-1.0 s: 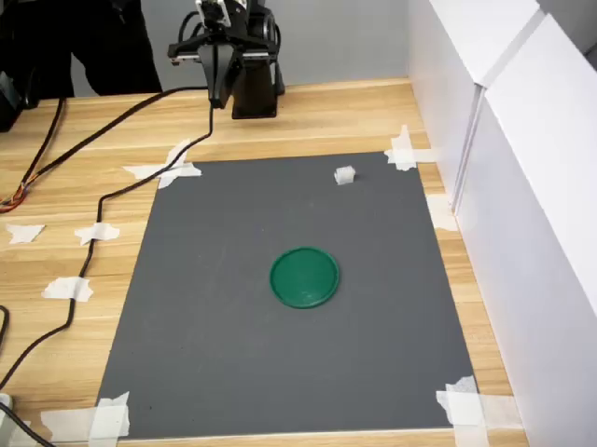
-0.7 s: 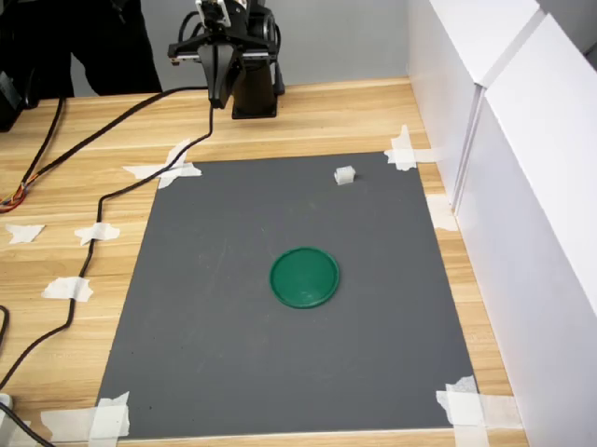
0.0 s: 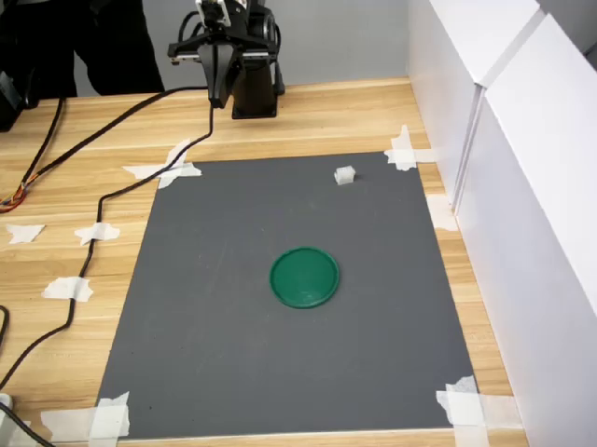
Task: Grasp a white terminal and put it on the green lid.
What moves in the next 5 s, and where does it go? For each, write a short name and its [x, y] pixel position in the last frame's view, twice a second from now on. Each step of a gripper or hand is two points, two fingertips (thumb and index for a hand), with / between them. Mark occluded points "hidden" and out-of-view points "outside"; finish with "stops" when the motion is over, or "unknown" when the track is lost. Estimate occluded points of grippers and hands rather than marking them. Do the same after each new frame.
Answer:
operator's hand: outside outside outside outside outside outside [10, 81]/[18, 99] [16, 86]/[30, 110] [23, 91]/[38, 118] [31, 92]/[40, 122] [28, 103]/[30, 123]
gripper: [217, 105]/[217, 105] [219, 97]/[219, 97] [240, 101]/[235, 102] [264, 108]/[213, 119] [294, 111]/[239, 125] [352, 121]/[303, 141] [362, 153]/[316, 167] [363, 160]/[320, 173] [365, 167]/[324, 180] [370, 168]/[330, 180] [363, 170]/[340, 177]

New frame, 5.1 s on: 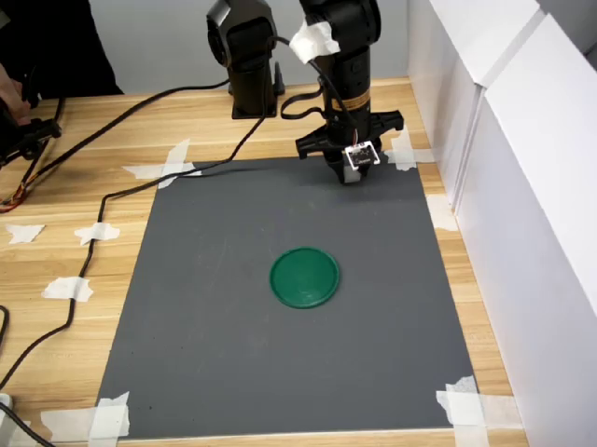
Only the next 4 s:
white terminal: [352, 173] [325, 188] [315, 221] [306, 254] [302, 267] stops
gripper: [363, 170]/[340, 177] [338, 186]/[313, 192] [308, 241]/[280, 247] [315, 262]/[288, 269] [325, 264]/[280, 275] [312, 238]/[268, 248] [151, 138]/[150, 138] [204, 111]/[204, 111] [215, 111]/[214, 111]

